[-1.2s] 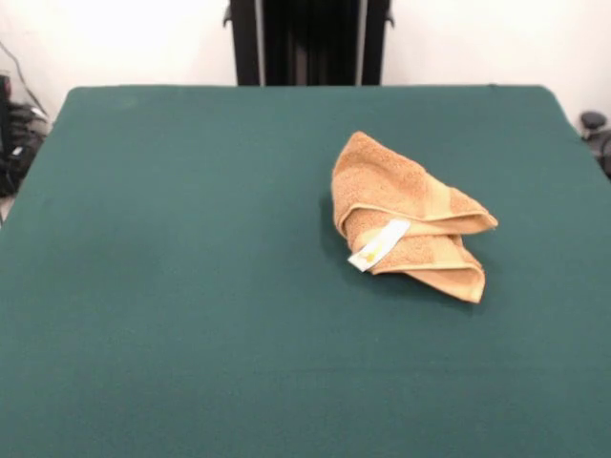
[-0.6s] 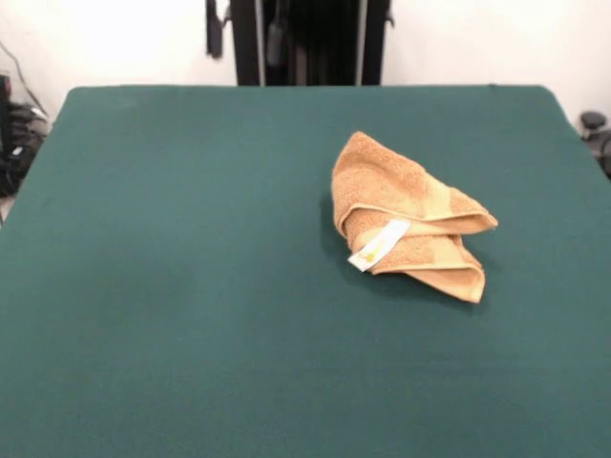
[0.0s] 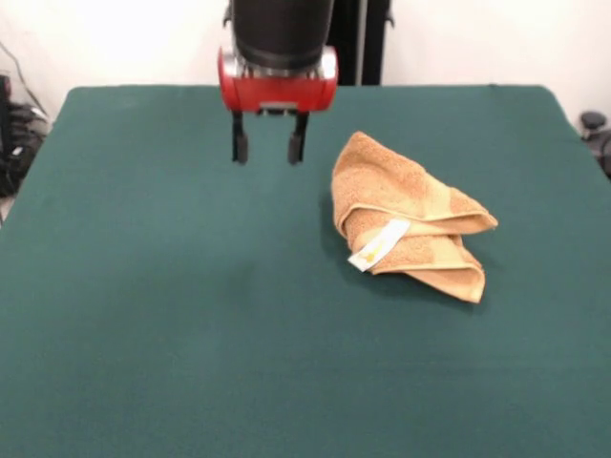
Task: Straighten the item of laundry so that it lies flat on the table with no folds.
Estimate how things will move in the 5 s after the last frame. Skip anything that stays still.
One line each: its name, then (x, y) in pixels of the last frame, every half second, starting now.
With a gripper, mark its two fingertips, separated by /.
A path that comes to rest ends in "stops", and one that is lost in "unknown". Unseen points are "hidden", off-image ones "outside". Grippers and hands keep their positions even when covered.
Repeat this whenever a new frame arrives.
orange towel: (405, 219) (405, 219) (413, 217) (421, 214) (428, 212) (432, 211) (432, 210) (432, 210) (430, 207) (426, 204) (423, 209)
gripper: (288, 151)/(248, 150) (316, 228)/(279, 231) (361, 270)/(325, 275) (381, 273)/(345, 279) (411, 273)/(374, 281) (437, 272)/(401, 282) (461, 267)/(425, 278) (467, 263)/(431, 274) (467, 242)/(430, 254) (450, 218)/(412, 230) (423, 210)/(385, 220)

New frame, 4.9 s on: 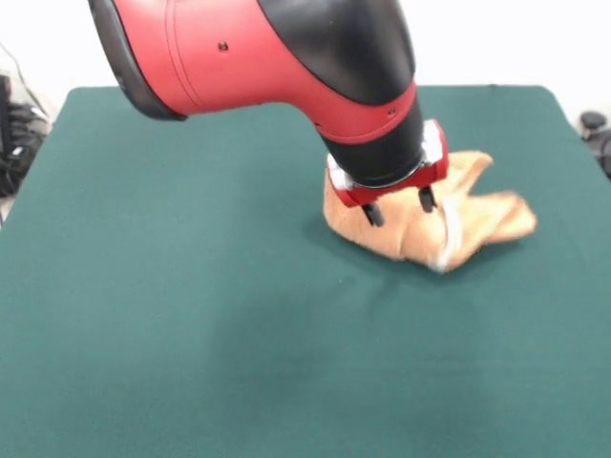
orange towel: (424, 207) (423, 215) (427, 217) (427, 218) (424, 223) stops
gripper: (430, 210)/(391, 221) (424, 212)/(387, 221) (442, 214)/(405, 223) (442, 216)/(406, 224) (425, 247)/(387, 253) (416, 264)/(376, 268) (384, 274)/(341, 276) (391, 276)/(345, 278) (419, 232)/(374, 236) (456, 198)/(411, 206) (491, 163)/(447, 174)

